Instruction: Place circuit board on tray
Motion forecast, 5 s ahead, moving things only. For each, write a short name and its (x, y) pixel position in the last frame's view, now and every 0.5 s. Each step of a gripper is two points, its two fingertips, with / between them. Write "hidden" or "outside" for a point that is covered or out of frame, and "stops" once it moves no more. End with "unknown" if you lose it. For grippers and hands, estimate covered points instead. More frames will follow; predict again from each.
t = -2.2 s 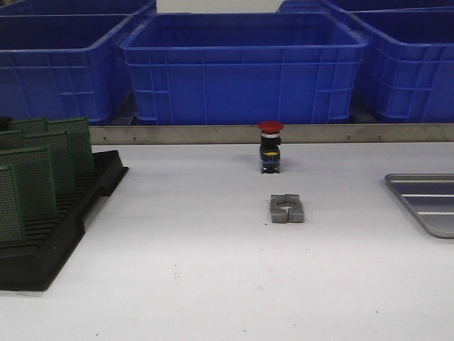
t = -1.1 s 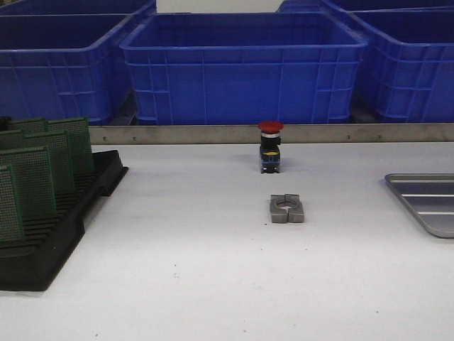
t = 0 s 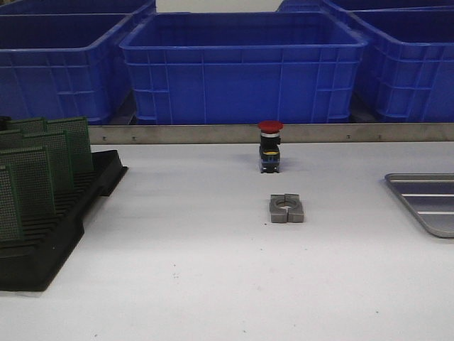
green circuit board: (6, 204) (6, 204) (7, 200) (8, 195) (95, 99) (203, 93) (228, 98) stops
robot's left gripper: outside outside (2, 205)/outside outside (93, 111)/(92, 111) (209, 102)/(209, 102) (226, 105)/(226, 106) stops
robot's right gripper: outside outside outside outside outside outside outside outside outside (264, 102)/(296, 85) (218, 138)/(227, 133)

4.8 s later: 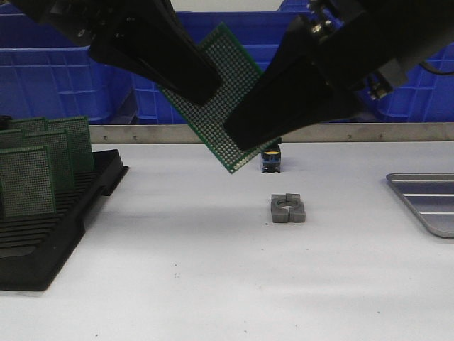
green circuit board: (228, 98) (226, 99) (304, 122) (381, 145) (442, 166) (441, 180) (439, 194) (438, 202) stops
green circuit board: (26, 182) (26, 182) (26, 182) (26, 182) (26, 182) (26, 182) (26, 182) (30, 176) (46, 149) (63, 121) (103, 115)
robot's left gripper: (227, 106)/(226, 106) (227, 105)/(225, 107) (213, 110)/(207, 133) (209, 109)/(205, 134) (209, 109)/(205, 134) (190, 124)/(180, 156) (81, 142)/(61, 178) (48, 154)/(35, 186) (46, 196)/(39, 211) (69, 139)/(69, 139) (163, 110)/(163, 110)
robot's right gripper: (211, 137)/(238, 121) (218, 139)/(218, 138) (275, 129)/(275, 129) (445, 152)/(445, 152) (453, 190)/outside (435, 177)/outside (435, 177)/outside (435, 177)/outside (434, 177)/outside (426, 180)/outside (306, 190)/(335, 187)

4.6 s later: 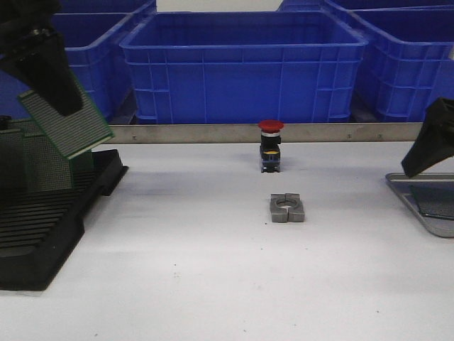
green circuit board: (66, 116) (112, 115) (158, 114) (186, 113) (202, 118) (286, 139) (373, 162) (435, 186) (437, 194) stops
robot's left gripper: (90, 125)/(90, 126) (180, 112)/(180, 113) (213, 119)/(212, 119) (213, 118)/(213, 118) (215, 111)/(213, 123) (206, 107)/(205, 126) (205, 107)/(205, 126) (205, 107)/(205, 126) (185, 124)/(186, 128) (126, 120)/(126, 120) outside
robot's right gripper: (413, 179)/outside (282, 197)/(306, 186) (205, 154)/(227, 144) (208, 139)/(209, 138) (208, 138)/(209, 138) (302, 156)/(302, 157) (443, 155)/(444, 156) (444, 160)/outside outside (418, 126)/(418, 126) outside

